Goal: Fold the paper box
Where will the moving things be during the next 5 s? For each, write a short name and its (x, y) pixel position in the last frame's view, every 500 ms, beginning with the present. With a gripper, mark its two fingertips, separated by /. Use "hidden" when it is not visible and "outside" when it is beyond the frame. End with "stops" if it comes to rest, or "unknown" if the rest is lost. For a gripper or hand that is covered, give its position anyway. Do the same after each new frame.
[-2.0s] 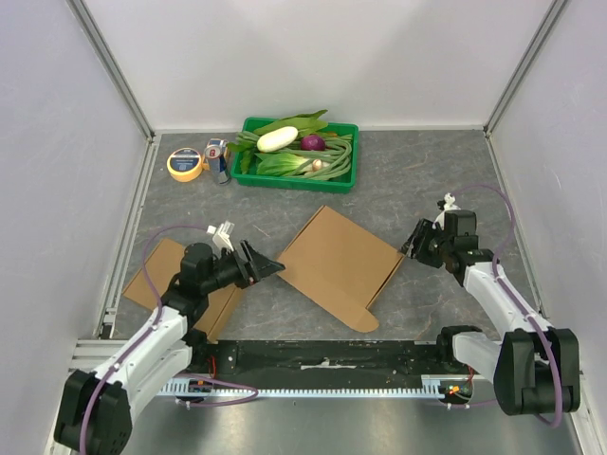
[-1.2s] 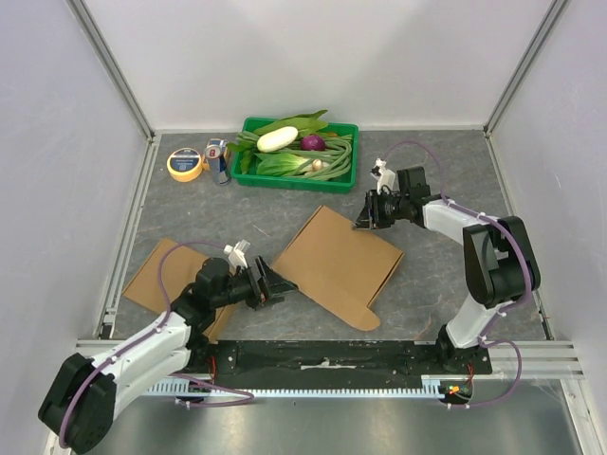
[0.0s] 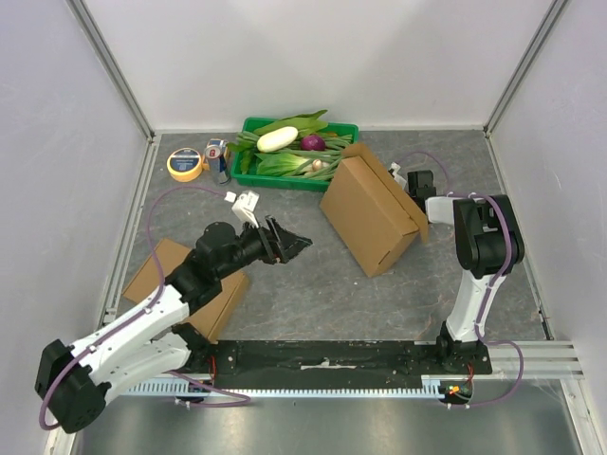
brown cardboard box: (371, 212) (368, 213) (357, 220) (357, 220) (357, 220) (357, 220) (357, 219) (353, 218) stops
robot's left gripper: (296, 239)/(311, 240) (324, 244)/(339, 244) (340, 235)/(354, 235) (277, 164)/(292, 164) (305, 144)/(314, 155) (318, 161)/(323, 169) (321, 167)/(323, 170) (317, 169)/(317, 169) (311, 178)/(311, 178) (311, 183)/(311, 183) (312, 187)/(312, 187)
robot's right gripper: (362, 225)/(364, 226) (368, 217)/(373, 219) (373, 202)/(387, 205) (401, 220)/(427, 219) (388, 243)/(412, 236) (386, 250)/(409, 243) (401, 244)/(407, 243) (402, 237)/(402, 237) (398, 232)/(398, 232) (402, 226)/(402, 226) (404, 225)/(404, 225)

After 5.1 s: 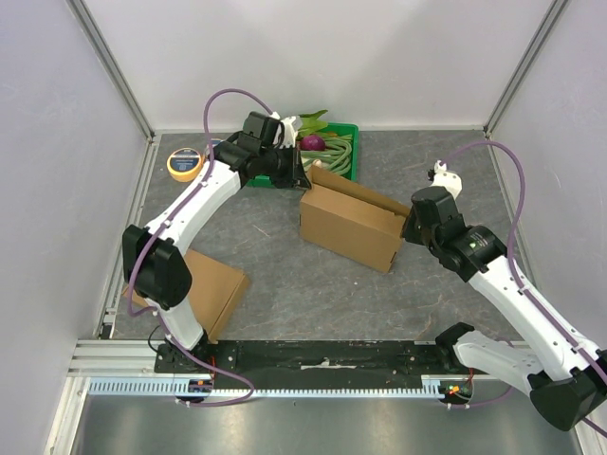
robot's left gripper: (311, 188)/(311, 188) (303, 194)/(303, 194) (299, 200)/(299, 200) (298, 203)/(298, 203) (302, 203)/(302, 203) (305, 203)/(305, 203) (303, 205)/(305, 206) (287, 192)/(298, 195) (305, 190)/(307, 191) (306, 198)/(306, 198) (306, 197)/(306, 197)
robot's right gripper: (404, 225)/(404, 225) (402, 222)/(402, 222) (401, 222)/(401, 222) (387, 227)/(402, 227) (358, 198)/(386, 183) (329, 193)/(337, 184) (327, 191)/(327, 191) (329, 191)/(329, 191) (329, 192)/(329, 192) (332, 203)/(349, 191) (397, 220)/(418, 218)

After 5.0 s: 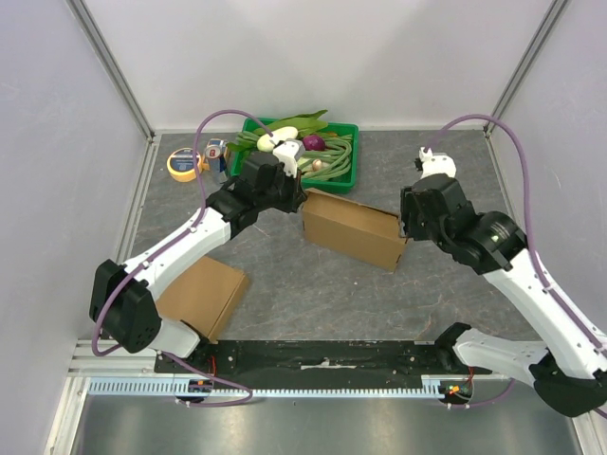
brown cardboard box: (355, 230) (354, 228) (353, 227) (345, 226) (344, 225) (345, 223) (345, 222) (346, 221) (344, 222) (344, 223) (331, 266)
robot's left gripper: (306, 197)/(306, 197) (306, 198)/(306, 198) (294, 207)/(304, 210) (347, 203)/(348, 203) (345, 210)/(345, 210) (328, 182)/(330, 182) (306, 193)/(307, 192) (303, 192)/(305, 192) (299, 202)/(303, 200) (294, 203)/(297, 203) (255, 197)/(264, 199)
robot's right gripper: (400, 220)/(419, 218) (412, 226)/(412, 226) (406, 227)/(406, 227) (400, 224)/(402, 223) (377, 211)/(399, 209) (376, 218)/(379, 218) (388, 211)/(392, 211) (390, 215)/(393, 216) (392, 218)/(394, 218) (391, 225)/(393, 226) (414, 227)/(437, 228)

